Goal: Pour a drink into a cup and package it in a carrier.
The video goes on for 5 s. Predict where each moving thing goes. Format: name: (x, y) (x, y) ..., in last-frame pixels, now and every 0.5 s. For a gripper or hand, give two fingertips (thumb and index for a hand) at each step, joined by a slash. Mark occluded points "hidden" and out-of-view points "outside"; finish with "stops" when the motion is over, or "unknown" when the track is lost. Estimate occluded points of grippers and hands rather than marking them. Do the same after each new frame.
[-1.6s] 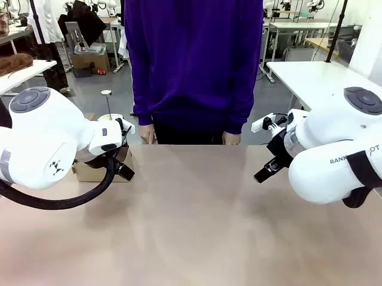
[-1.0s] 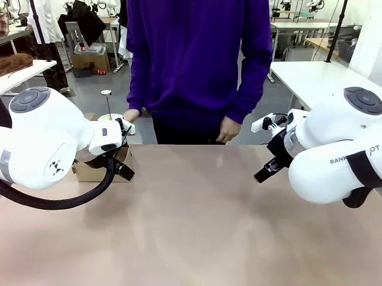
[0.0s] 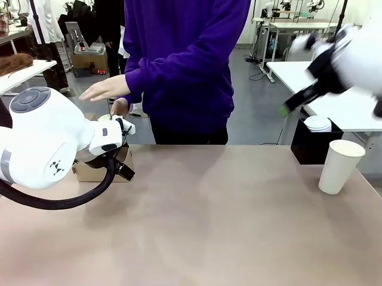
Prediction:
glass French press: (113, 133) (113, 133) (113, 133) (113, 133) (113, 133) (113, 133) (113, 133) (113, 133) (113, 133) (112, 127) (108, 111)
hand on the left: (112, 114)/(116, 120) (112, 115)/(117, 121) (112, 115)/(117, 121) (112, 115)/(117, 121) (112, 115)/(117, 121) (112, 115)/(117, 121) (112, 115)/(117, 121) outside outside outside (109, 93)/(114, 99)
hand on the right: (95, 94)/(79, 98) (95, 96)/(78, 102) (95, 97)/(78, 106) (96, 98)/(80, 109) (97, 95)/(81, 111) (96, 92)/(82, 112) (97, 94)/(84, 112) (97, 100)/(90, 113) (97, 104)/(94, 114) (96, 99)/(92, 108) (94, 84)/(85, 92)
robot's right gripper: (299, 108)/(277, 118) (377, 70)/(371, 80) outside outside outside (372, 142)/(372, 154) (371, 151)/(374, 165) (354, 156)/(356, 170) (342, 158)/(344, 172) (329, 158)/(331, 171) (324, 157)/(325, 169)

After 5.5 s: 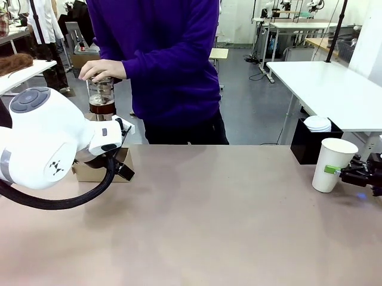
glass French press: (102, 98) (125, 90) (148, 82) (183, 84) (201, 91) (205, 94) (206, 95) (207, 95) (209, 94) stops
tall white paper cup: (333, 164) (294, 140) (255, 116) (234, 123) (228, 128) stops
hand on the left: (102, 81)/(106, 87) (124, 72)/(126, 79) (146, 64)/(145, 71) (175, 64)/(174, 74) (198, 71)/(196, 79) (209, 74)/(205, 80) (213, 72)/(210, 80) (216, 71)/(215, 80) (222, 69)/(218, 79) (226, 67)/(222, 77) (227, 67)/(223, 77)
hand on the right: (87, 72)/(79, 78) (118, 62)/(109, 64) (150, 52)/(140, 49) (185, 53)/(186, 56) (206, 59)/(216, 68) (214, 65)/(227, 76) (215, 66)/(230, 80) (217, 68)/(233, 84) (218, 69)/(235, 86) (220, 70)/(237, 88) (220, 71)/(236, 90)
robot's right gripper: (323, 158)/(325, 168) (312, 136)/(308, 143) (251, 110)/(242, 115) (228, 120)/(219, 125) (225, 124)/(217, 130) stops

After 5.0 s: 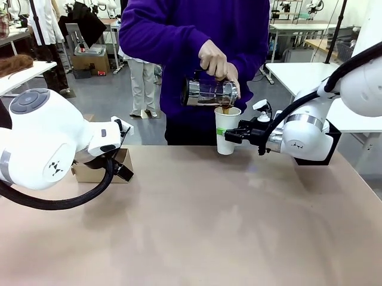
glass French press: (209, 92) (202, 101) (186, 108) (143, 122) (109, 134) stops
white plastic lid: (318, 122) (318, 122) (318, 122) (318, 122) (318, 122) (318, 122) (318, 122) (259, 94) (238, 97) (229, 110) (230, 113)
hand on the left: (227, 67)/(223, 77) (207, 76)/(202, 85) (183, 85)/(181, 95) outside outside (151, 143)/(149, 148) (186, 133)/(190, 140) (208, 126)/(212, 145) (215, 122)/(217, 147) (218, 118)/(219, 148) (218, 119)/(221, 149)
hand on the right: (220, 71)/(236, 90) (207, 72)/(221, 84) (181, 75)/(184, 81) (141, 92)/(137, 97) (133, 104)/(126, 109) (251, 99)/(258, 105) (308, 117)/(315, 125) (258, 92)/(262, 103) (230, 93)/(235, 104) (215, 103)/(221, 113) (216, 109)/(221, 118)

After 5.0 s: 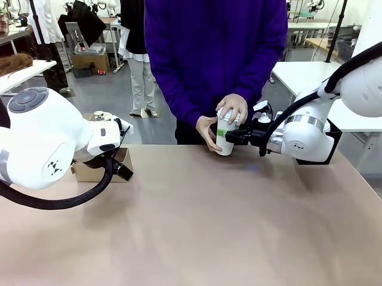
glass French press: (109, 134) (109, 134) (109, 134) (109, 134) (114, 133) (168, 128) (226, 110) (270, 85) (287, 75) (305, 66) (320, 58)
tall white paper cup: (227, 131) (227, 131) (227, 131) (230, 127) (244, 105) (259, 64) (264, 49) stops
white plastic lid: (230, 113) (230, 112) (230, 112) (233, 108) (247, 83) (264, 36) (269, 18) stops
hand on the left: (218, 119)/(221, 149) (210, 120)/(213, 142) (165, 139)/(162, 145) (129, 130)/(129, 135) (112, 112)/(117, 119) (163, 108)/(165, 117) outside outside outside outside outside
hand on the right: (216, 109)/(221, 118) (224, 99)/(245, 107) (246, 110)/(252, 118) outside (241, 137)/(240, 142) (241, 130)/(239, 135) (249, 112)/(246, 117) (261, 89)/(258, 94) outside outside outside
robot's left gripper: (130, 179)/(110, 165) (130, 179)/(110, 165) (130, 179)/(110, 165) (130, 179)/(110, 165) (130, 178)/(110, 165) (130, 178)/(110, 165) (130, 178)/(110, 165) (130, 178)/(110, 165) (130, 178)/(110, 165) (123, 157)/(100, 147) (113, 110)/(85, 103)
robot's right gripper: (226, 126)/(218, 131) (226, 125)/(217, 131) (226, 126)/(217, 131) (226, 126)/(217, 132) (242, 102)/(235, 107) (260, 54)/(253, 58) (257, 46)/(249, 50) stops

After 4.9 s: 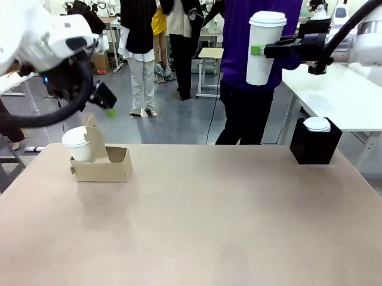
glass French press: (319, 58) (321, 59) (321, 61) (327, 65) (330, 66) stops
brown cardboard cup carrier: (101, 159) (101, 159) (101, 159) (101, 159) (101, 159) (101, 159) (101, 159) (107, 158) (133, 155) (160, 152) (183, 153)
white lidded paper cup: (82, 150) (82, 150) (82, 150) (82, 150) (82, 150) (82, 150) (82, 151) (87, 151) (113, 147) (139, 143) (162, 144)
hand on the right: outside outside outside outside (325, 70)/(322, 76) (314, 73)/(310, 79) (264, 83)/(259, 87) (232, 83)/(229, 86) (229, 85)/(227, 88) (226, 87)/(225, 91) (223, 90)/(223, 94)
robot's left gripper: (114, 118)/(86, 110) (118, 106)/(89, 103) (112, 113)/(83, 112) (112, 112)/(82, 111) (107, 121)/(78, 121) (100, 121)/(79, 121) (96, 124)/(89, 124) (95, 127)/(95, 127) (98, 122)/(98, 122) (133, 101)/(133, 101) (181, 110)/(181, 110)

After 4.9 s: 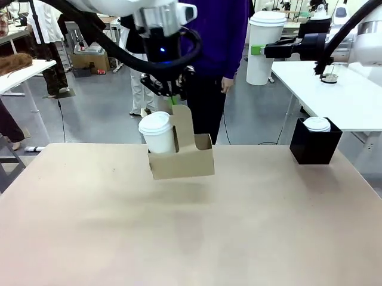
tall white paper cup: (263, 49) (263, 49) (263, 49) (263, 49) (263, 49) (263, 49) (251, 66) (240, 83) (231, 100) (222, 117) (216, 128)
white plastic lid: (268, 19) (268, 19) (268, 19) (268, 19) (268, 19) (268, 19) (257, 37) (246, 55) (236, 73) (225, 91) (220, 101)
brown cardboard cup carrier: (181, 149) (191, 171) (196, 185) (196, 188) (196, 190) (195, 193) stops
white lidded paper cup: (160, 140) (171, 162) (177, 176) (178, 179) (178, 181) (177, 185) stops
hand on the left: outside outside (170, 91)/(169, 96) (166, 100)/(165, 105) (163, 110)/(161, 115) (166, 120)/(164, 124) (165, 135)/(162, 141) (165, 139)/(163, 144) (167, 138)/(165, 144) stops
hand on the right: (223, 89)/(223, 92) (223, 94)/(223, 99) (224, 101)/(223, 106) (224, 109)/(224, 114) (225, 116)/(224, 122) (235, 123)/(233, 128) (231, 125)/(229, 129) (232, 129)/(231, 134) (236, 136)/(236, 140) (240, 142)/(241, 146) (246, 143)/(247, 146)
robot's left gripper: (175, 106)/(174, 106) (196, 132)/(196, 132) (198, 147)/(197, 147) (199, 154)/(199, 154) (202, 152)/(198, 152) (209, 145)/(193, 146) (192, 116)/(163, 120) (140, 124)/(123, 122) (130, 132)/(118, 126) (130, 132)/(119, 125) (116, 138)/(110, 128)
robot's right gripper: (259, 45)/(252, 49) (259, 45)/(252, 49) (259, 45)/(252, 49) (259, 45)/(252, 49) (259, 45)/(252, 49) (259, 45)/(252, 49) (244, 61)/(243, 67) (221, 85)/(226, 96) (212, 108)/(219, 118) (212, 110)/(218, 120) (203, 121)/(213, 133)

